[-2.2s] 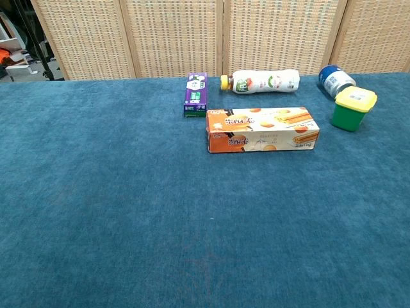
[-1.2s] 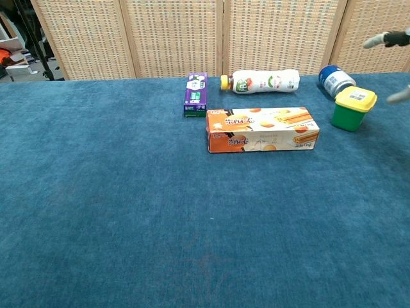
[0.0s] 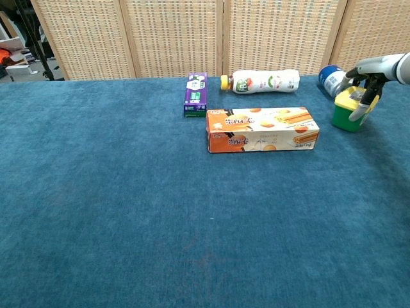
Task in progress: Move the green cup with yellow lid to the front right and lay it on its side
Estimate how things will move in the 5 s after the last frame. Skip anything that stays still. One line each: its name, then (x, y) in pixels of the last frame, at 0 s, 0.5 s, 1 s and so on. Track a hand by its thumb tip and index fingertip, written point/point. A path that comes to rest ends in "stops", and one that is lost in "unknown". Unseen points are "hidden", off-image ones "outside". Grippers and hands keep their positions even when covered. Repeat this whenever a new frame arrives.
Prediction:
green cup with yellow lid: (355, 110) (350, 92) (352, 94) (409, 122) (409, 162) (407, 177) (402, 180) (402, 180) (402, 180) (404, 181) (400, 179)
right robot hand: (350, 119)/(338, 92) (344, 102)/(340, 72) (341, 104)/(340, 68) outside outside outside (406, 175)/(386, 106) (409, 178)/(370, 120) (409, 195)/(367, 149) (409, 195)/(367, 158) (409, 191)/(381, 163)

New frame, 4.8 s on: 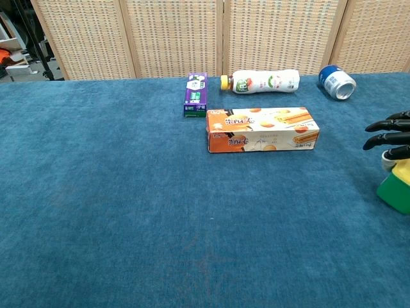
green cup with yellow lid: (407, 183) (389, 173) (383, 155) (388, 166) (400, 173) (402, 174) (402, 174) (402, 174) (398, 171) (377, 155) (369, 160)
right robot hand: (409, 196)/(386, 169) (409, 183)/(373, 155) (403, 177)/(374, 132) (405, 186)/(380, 144) (409, 179)/(395, 118) (409, 169)/(386, 102) (409, 182)/(368, 128) (403, 191)/(370, 153) (397, 188)/(373, 154) (372, 167)/(357, 132) (363, 169)/(352, 134)

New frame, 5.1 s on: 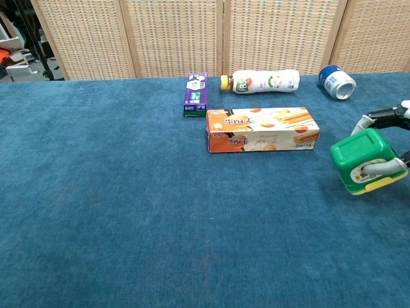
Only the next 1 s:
green cup with yellow lid: (368, 162) (369, 167) (375, 179)
right robot hand: (363, 170)/(352, 136) (362, 174)/(354, 142) (382, 173)/(361, 108)

